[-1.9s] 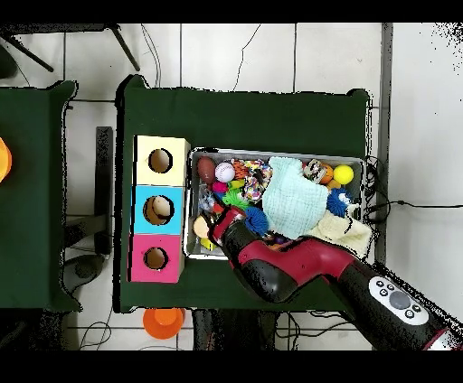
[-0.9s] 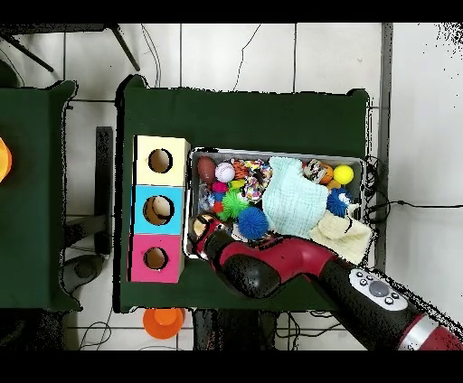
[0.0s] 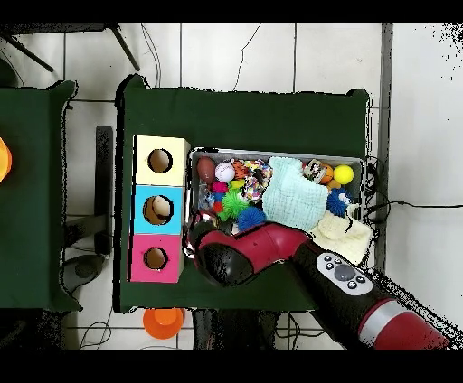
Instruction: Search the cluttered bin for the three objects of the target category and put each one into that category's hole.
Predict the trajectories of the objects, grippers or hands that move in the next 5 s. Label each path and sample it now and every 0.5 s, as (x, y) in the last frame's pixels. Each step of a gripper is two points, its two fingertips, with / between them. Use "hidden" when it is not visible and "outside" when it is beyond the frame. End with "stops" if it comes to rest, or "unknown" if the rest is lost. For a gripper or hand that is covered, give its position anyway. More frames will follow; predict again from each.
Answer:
large orange bowl: (0, 159) (0, 159) (0, 159) (0, 159) (0, 159) (0, 159) (0, 229) (0, 236) stops
gripper: (187, 222)/(192, 209) (194, 213)/(199, 201) (202, 202)/(208, 190) (202, 194)/(208, 182) (206, 194)/(211, 182) (211, 194)/(217, 182) (213, 193)/(219, 182) (213, 193)/(220, 182) (213, 194)/(221, 183) (213, 194)/(222, 183) (214, 190)/(214, 190)

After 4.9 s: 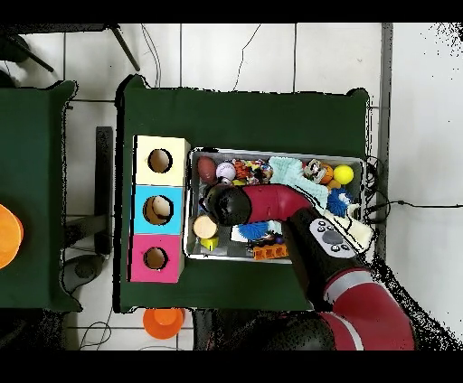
gripper: (214, 190)/(214, 190) (214, 190)/(214, 190) (214, 190)/(214, 190) (214, 198)/(214, 198) (218, 214)/(218, 214) (222, 235)/(222, 235) (219, 235)/(219, 235) (199, 215)/(199, 215) (193, 202)/(193, 202) (199, 195)/(199, 195) (210, 188)/(210, 188)

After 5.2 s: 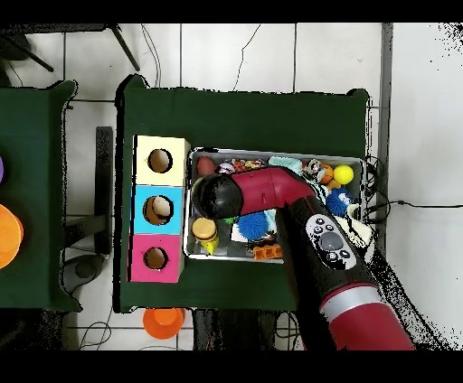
gripper: (216, 184)/(216, 184) (216, 188)/(224, 176) (218, 188)/(226, 176) (212, 186)/(220, 175) (209, 190)/(217, 179) (203, 195)/(211, 184) (198, 199)/(206, 188) (199, 199)/(206, 188) (200, 198)/(206, 186) (205, 199)/(211, 187) (206, 199)/(209, 192)

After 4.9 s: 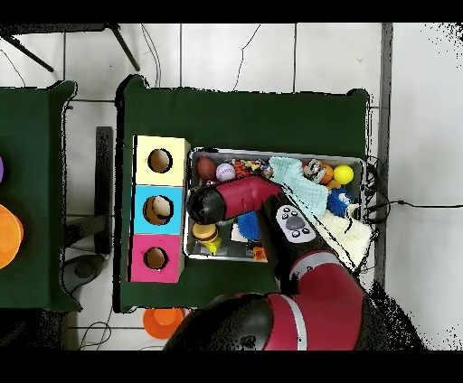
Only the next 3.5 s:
grey-blue toy animal: hidden hidden (217, 213) (222, 214) (223, 217) (225, 219) (222, 218) (200, 216)
gripper: (204, 201)/(209, 191) (206, 198)/(209, 193) (207, 198)/(210, 193) (216, 199)/(219, 194) (221, 204)/(225, 199) (222, 201)/(226, 196) (222, 200)/(226, 195) (198, 206)/(202, 200)

